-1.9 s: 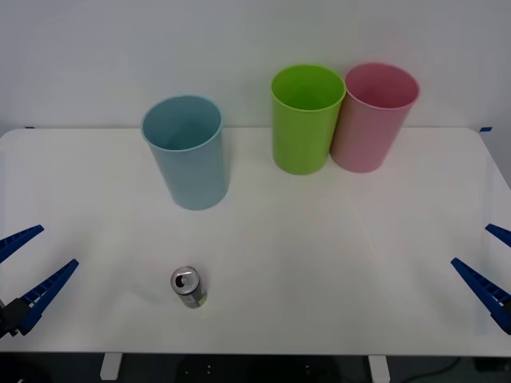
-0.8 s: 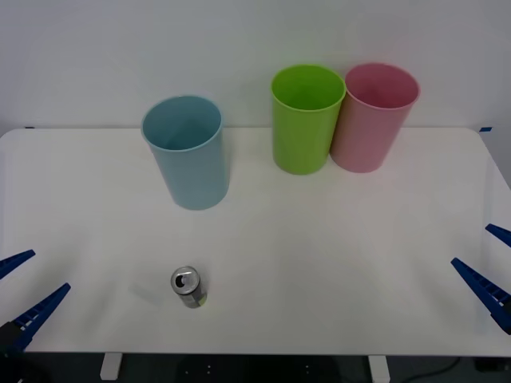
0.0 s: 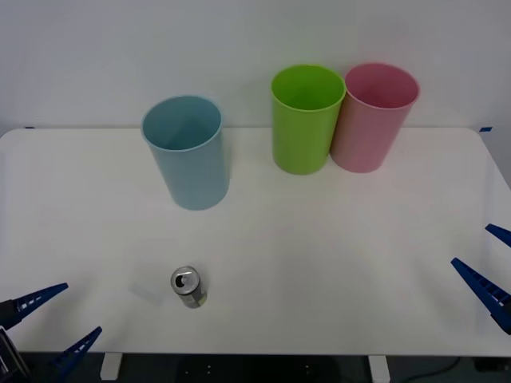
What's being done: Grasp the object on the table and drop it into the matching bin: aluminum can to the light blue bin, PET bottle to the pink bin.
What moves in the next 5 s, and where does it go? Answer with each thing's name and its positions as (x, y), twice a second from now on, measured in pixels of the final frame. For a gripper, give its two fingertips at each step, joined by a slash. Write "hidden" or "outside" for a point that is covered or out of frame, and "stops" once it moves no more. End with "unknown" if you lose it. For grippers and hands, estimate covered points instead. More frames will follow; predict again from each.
black aluminum can: (188, 287) (188, 287) (188, 287) (188, 287) (188, 287) (188, 287) (188, 286) (187, 285) (186, 283) (167, 264) (145, 242)
robot's left gripper: (96, 325)/(64, 286) (118, 335)/(89, 294) (142, 327)/(116, 287) (164, 318)/(140, 278) (187, 307)/(161, 268) (205, 303)/(179, 263) (212, 298)/(187, 258) (208, 290)/(193, 266) (200, 278)/(199, 275) (189, 268)/(187, 265) (164, 248)/(162, 246)

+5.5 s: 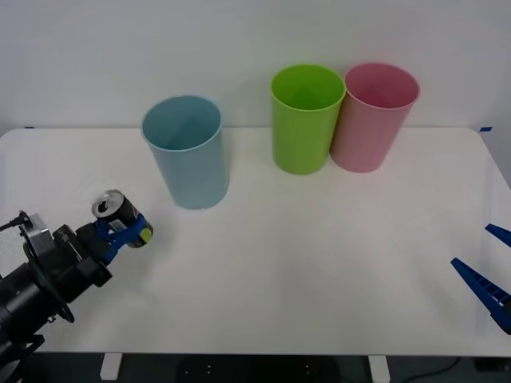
black aluminum can: (122, 219) (101, 172) (94, 134) (90, 98) (119, 79) (142, 73) (156, 71) (179, 130) hidden hidden hidden
robot's left gripper: (138, 208)/(136, 206) (116, 161)/(113, 159) (87, 108)/(85, 107) (100, 84)/(97, 82) (135, 70)/(133, 68) (163, 63)/(161, 61) (172, 64)/(169, 63) (182, 70)/(164, 60) (193, 76)/(157, 54) (172, 88)/(137, 67) (125, 130)/(88, 104)

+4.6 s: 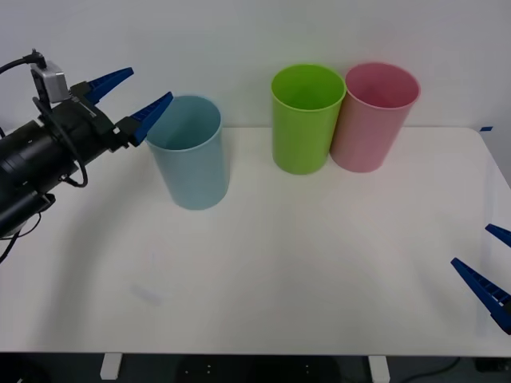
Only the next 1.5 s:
robot's left gripper: (164, 95)/(128, 72) (116, 141)/(79, 114) (78, 203)/(41, 168) (46, 242)/(6, 204)

